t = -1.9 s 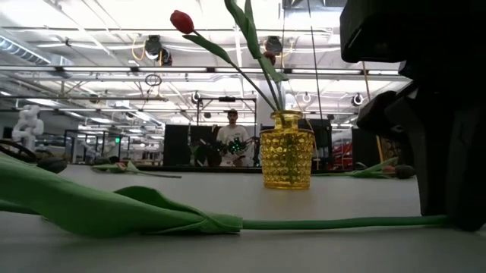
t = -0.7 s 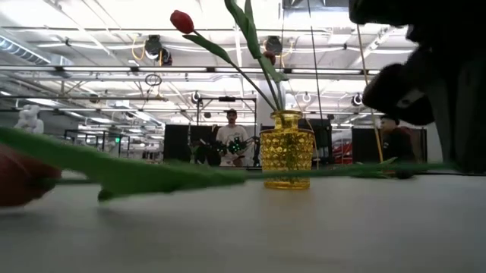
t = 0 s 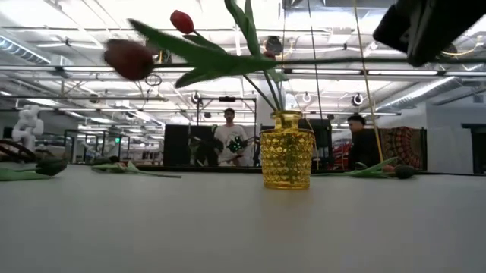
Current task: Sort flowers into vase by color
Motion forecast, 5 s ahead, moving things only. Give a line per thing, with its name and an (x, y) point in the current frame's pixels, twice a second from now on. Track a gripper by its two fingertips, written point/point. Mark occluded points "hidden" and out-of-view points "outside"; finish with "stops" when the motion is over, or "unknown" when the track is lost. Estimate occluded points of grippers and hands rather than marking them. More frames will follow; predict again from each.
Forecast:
red tulip with green stem and leaves: (216, 59) (258, 15) hidden hidden hidden hidden hidden hidden hidden hidden hidden
robot's right gripper: (419, 59)/(419, 59) (420, 13)/(420, 13) outside outside outside outside outside outside outside outside outside

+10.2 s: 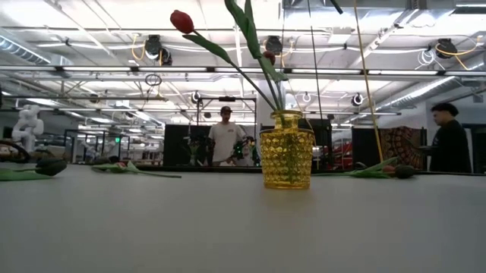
red tulip with green stem and leaves: (336, 6) hidden (313, 8) (320, 15) (333, 8) (342, 3) hidden hidden hidden hidden (358, 3)

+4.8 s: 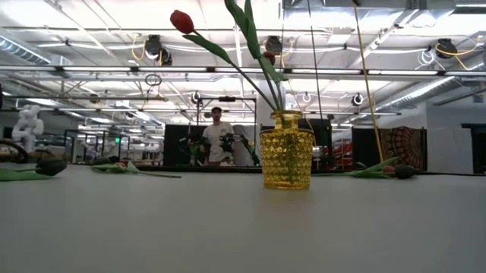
red tulip with green stem and leaves: (355, 2) (361, 5) (350, 6) (328, 16) (307, 32) (294, 39) (281, 46) (273, 48) (267, 52) (264, 57) (262, 59)
robot's right gripper: outside outside outside outside outside (283, 5)/(283, 5) (270, 13)/(270, 13) (263, 29)/(263, 29) (261, 37)/(261, 37) (255, 54)/(255, 54) (256, 59)/(256, 59)

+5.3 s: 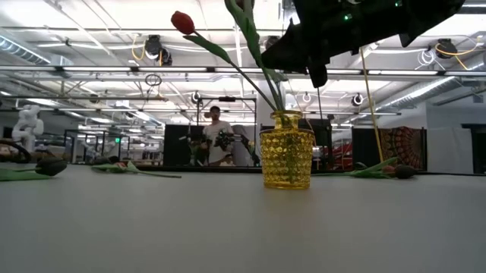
red tulip with green stem and leaves: (261, 61) (253, 60) (245, 60) stops
robot's left gripper: outside outside outside outside outside outside outside outside (125, 1)/(125, 0) stops
robot's right gripper: (257, 62)/(258, 63) (255, 57)/(258, 63) (266, 2)/(269, 16) outside outside outside outside (340, 3)/(340, 3) (357, 3)/(357, 3) (371, 4)/(371, 4) (358, 37)/(358, 37)

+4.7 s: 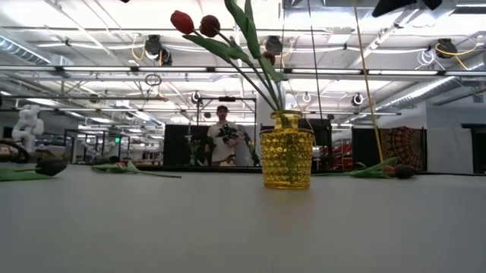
robot's left gripper: (127, 1)/(128, 1) (127, 2)/(127, 1) (126, 2)/(126, 2) (127, 2)/(127, 1) (128, 1)/(128, 0) outside outside outside outside stops
robot's right gripper: (371, 18)/(371, 18) (354, 49)/(354, 49) (358, 69)/(361, 69) (349, 98)/(356, 98) (347, 121)/(350, 121) (347, 143)/(349, 142) (342, 155)/(343, 153) (349, 162)/(349, 159) (341, 167)/(342, 163) stops

